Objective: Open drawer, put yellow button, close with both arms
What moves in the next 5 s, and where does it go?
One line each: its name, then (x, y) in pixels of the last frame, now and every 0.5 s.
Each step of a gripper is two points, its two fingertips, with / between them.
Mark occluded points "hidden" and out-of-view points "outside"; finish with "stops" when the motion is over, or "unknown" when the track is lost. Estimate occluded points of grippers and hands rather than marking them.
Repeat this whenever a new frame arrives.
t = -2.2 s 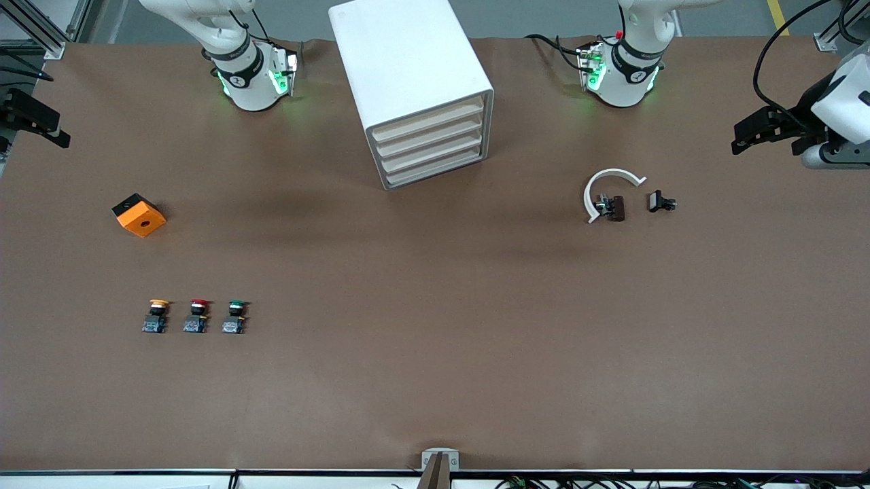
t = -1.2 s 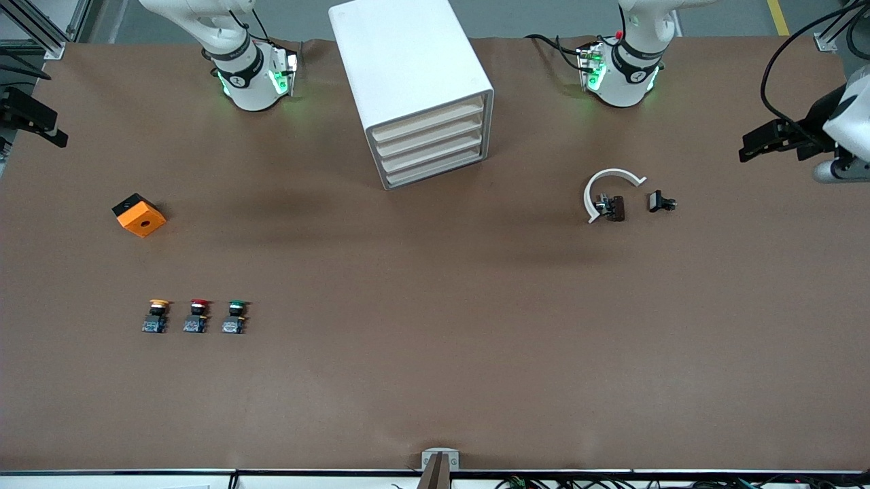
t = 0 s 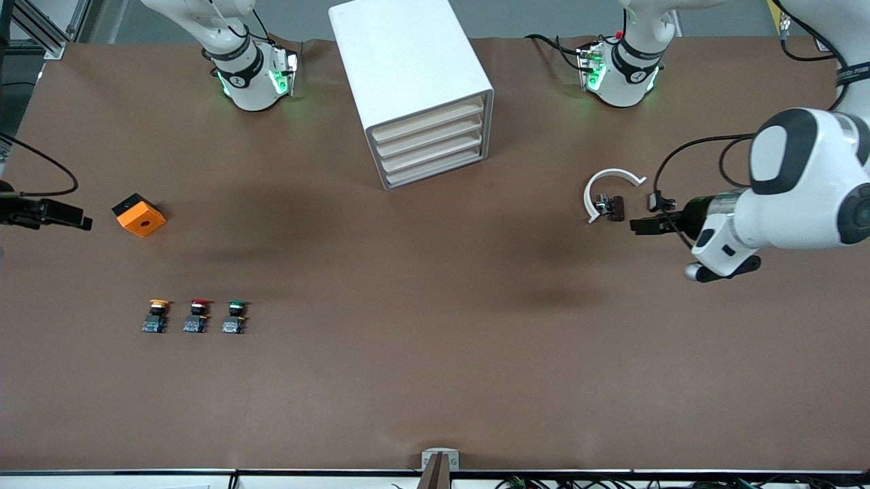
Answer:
yellow push button: (156, 316) (156, 316) (156, 316) (156, 316) (156, 316) (156, 316) (156, 316) (157, 316) (159, 316) (173, 299) (197, 271)
white drawer: (416, 83) (416, 83) (416, 83) (416, 83) (416, 83) (416, 83) (416, 83) (416, 84) (419, 90) (429, 114) (439, 136)
robot's left gripper: (633, 225)/(671, 217) (561, 232)/(595, 209) (508, 209)/(531, 175) (481, 175)/(495, 142) (466, 155)/(475, 128) (458, 132)/(463, 116) (452, 118)/(457, 103) (452, 101)/(453, 98) (456, 108)/(457, 105) (469, 133)/(470, 129) (479, 154)/(480, 150)
robot's right gripper: (41, 223)/(88, 224) (45, 266)/(89, 270) (76, 305)/(116, 310) (103, 322)/(141, 327) (125, 326)/(161, 330) (131, 325)/(166, 329) (134, 323)/(169, 326) (138, 323)/(171, 327) (150, 325)/(165, 327) (145, 311)/(160, 314) (185, 278)/(200, 286)

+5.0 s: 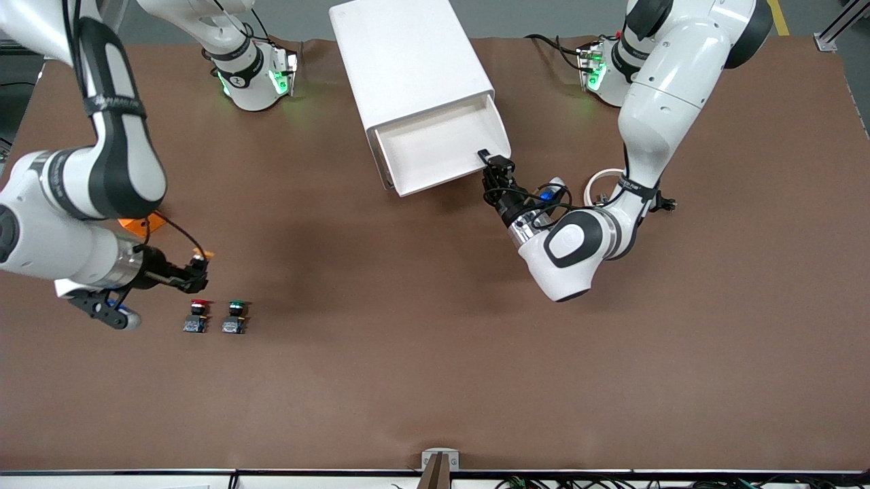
yellow push button: (198, 269) (271, 229) (343, 189) (404, 156) (422, 152) (440, 149) stops
robot's left gripper: (479, 155)/(481, 150) (482, 159)/(484, 153) (484, 173)/(491, 152) (488, 190)/(509, 161) (490, 204)/(519, 176) (482, 242)/(513, 218) (471, 260)/(504, 239) (478, 260)/(513, 240) (465, 253)/(500, 232) (449, 244)/(485, 224) (438, 221)/(473, 203)
robot's right gripper: (189, 276)/(203, 284) (254, 235)/(269, 246) (340, 191)/(354, 203) (393, 159)/(406, 171) (419, 150)/(432, 163) (429, 148)/(440, 160) (429, 144)/(450, 167) (387, 150)/(421, 176) (266, 179)/(309, 201) (151, 213)/(199, 229) (75, 218)/(125, 229)

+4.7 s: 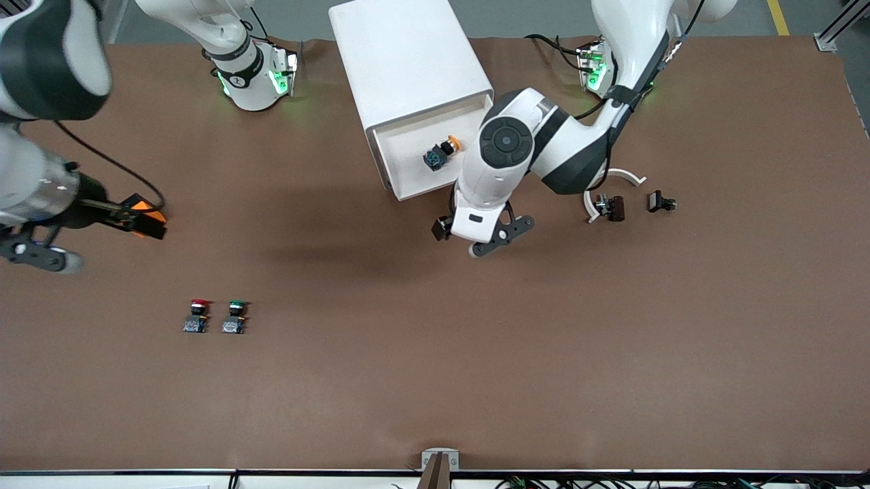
white drawer: (439, 140) (439, 140) (439, 139) (433, 123) (422, 98) (418, 87) stops
robot's left gripper: (445, 235)/(480, 216) (435, 217)/(470, 199) (426, 205)/(462, 189) (418, 187)/(454, 172) (409, 167)/(444, 151) (405, 160)/(438, 142) (402, 157)/(434, 137) (403, 157)/(434, 136) (402, 155)/(432, 133) (404, 161)/(432, 137) (429, 201)/(460, 177)
robot's right gripper: (115, 218)/(163, 233) (75, 212)/(125, 219) (79, 206)/(130, 210) (74, 206)/(126, 210) (52, 193)/(107, 198) (9, 161)/(67, 169) (23, 160)/(80, 166) stops

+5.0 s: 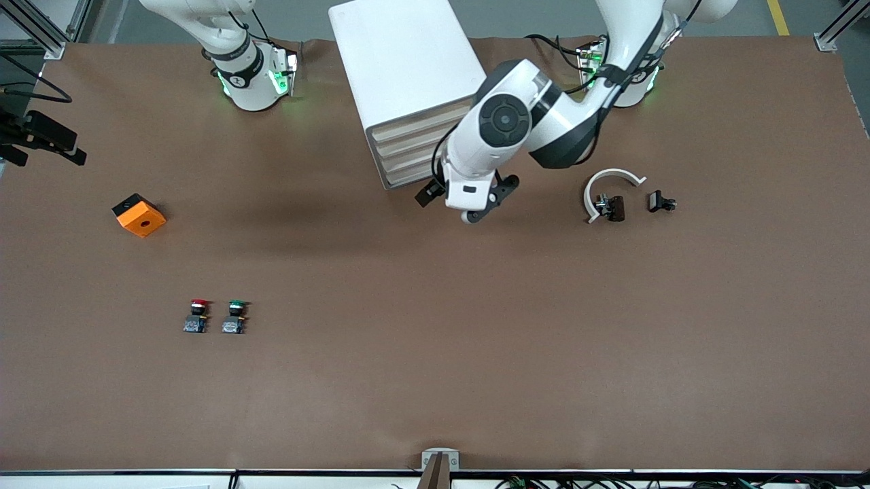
robot's left gripper: (426, 198)/(456, 174) (487, 218)/(525, 203) (615, 232)/(651, 218) (707, 208)/(749, 205) (744, 210)/(795, 208) (739, 230)/(790, 229) (734, 228)/(786, 228) (738, 219)/(791, 218) (751, 204)/(808, 203) stops

